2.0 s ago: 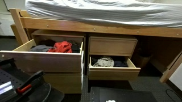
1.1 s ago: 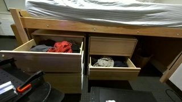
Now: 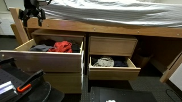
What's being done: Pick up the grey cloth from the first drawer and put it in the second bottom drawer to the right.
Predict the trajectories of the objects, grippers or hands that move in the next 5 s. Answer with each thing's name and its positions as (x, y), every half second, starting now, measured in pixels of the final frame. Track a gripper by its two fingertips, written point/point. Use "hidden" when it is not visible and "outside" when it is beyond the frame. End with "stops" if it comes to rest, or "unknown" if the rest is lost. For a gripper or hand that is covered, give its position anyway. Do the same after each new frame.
gripper: (40, 26)/(27, 27) (35, 31)/(22, 33) (36, 41)/(25, 41) (32, 46)/(22, 46) (33, 46)/(22, 45) (34, 51)/(25, 50) (36, 51)/(27, 50) (45, 51)/(37, 50) (46, 53)/(39, 52) (47, 56)/(39, 55) (45, 57)/(40, 56)

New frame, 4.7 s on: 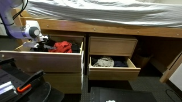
grey cloth: (42, 49) (43, 49) (44, 49) (51, 40) (59, 31) (66, 22) (74, 28) (87, 32) (96, 29) (88, 27) (68, 32)
gripper: (46, 56)/(40, 55) (44, 57)/(41, 56) (43, 57)/(42, 57) (53, 42)/(53, 42) (60, 25)/(59, 25) (65, 15)/(64, 15) (71, 16)/(71, 16) (82, 25)/(82, 24) (96, 18)/(96, 18) (88, 18)/(87, 18) (65, 25)/(64, 25)

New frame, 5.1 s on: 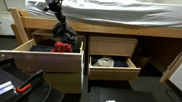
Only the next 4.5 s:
grey cloth: (66, 33) (78, 36) (89, 39) (100, 42) (100, 41) (100, 39) (100, 39) (97, 45) (97, 52) (97, 59)
gripper: (65, 26)/(64, 26) (77, 26)/(76, 26) (83, 28)/(83, 28) (97, 35)/(96, 35) (99, 34)/(98, 34) (98, 34)/(97, 33) (98, 32)/(97, 32) (98, 38)/(98, 38) (105, 36)/(104, 36) (106, 36)/(104, 35)

